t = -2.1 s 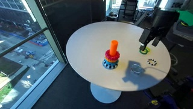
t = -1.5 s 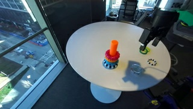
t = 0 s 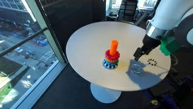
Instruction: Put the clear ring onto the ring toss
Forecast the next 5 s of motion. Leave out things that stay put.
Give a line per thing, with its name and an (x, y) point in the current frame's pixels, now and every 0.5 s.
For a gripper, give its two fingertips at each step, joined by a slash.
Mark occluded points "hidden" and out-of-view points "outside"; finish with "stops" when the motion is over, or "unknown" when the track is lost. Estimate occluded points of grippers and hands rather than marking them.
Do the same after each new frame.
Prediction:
clear ring: (136, 69) (136, 69) (136, 69) (136, 69) (136, 69) (136, 69) (136, 69) (137, 69) (137, 67) (137, 61) (136, 52)
gripper: (146, 54)/(136, 60) (147, 58)/(137, 63) (147, 60)/(137, 65) (148, 62)/(139, 67) (148, 63)/(138, 68) (147, 63)/(138, 69) (146, 65)/(138, 69) (144, 66)/(139, 69) (142, 66)/(139, 68) (144, 60)/(141, 62) (144, 51)/(141, 53)

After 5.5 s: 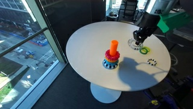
clear ring: (135, 44) (132, 36) (132, 35) (132, 36) (129, 36) (126, 36) (123, 36) (121, 38) (118, 39) (117, 40) (116, 41)
gripper: (141, 43)/(137, 44) (138, 35)/(134, 36) (138, 34)/(134, 36) (137, 35)/(134, 36) (136, 35)/(132, 37) (132, 36)/(128, 37) (130, 35)/(126, 36) (127, 37)/(124, 38) (125, 37)/(121, 39) (123, 38)/(120, 40) (122, 39)/(119, 41)

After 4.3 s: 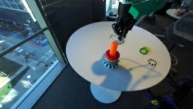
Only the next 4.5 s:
clear ring: (117, 39) (116, 41) (115, 41) (114, 47) (112, 52) stops
gripper: (124, 38)/(120, 39) (123, 39)/(119, 41) (122, 39)/(119, 41) (124, 38)/(117, 41) (127, 35)/(115, 40) (134, 30)/(121, 36) (151, 20)/(136, 25) (170, 11)/(156, 13) (192, 6)/(178, 7) unknown

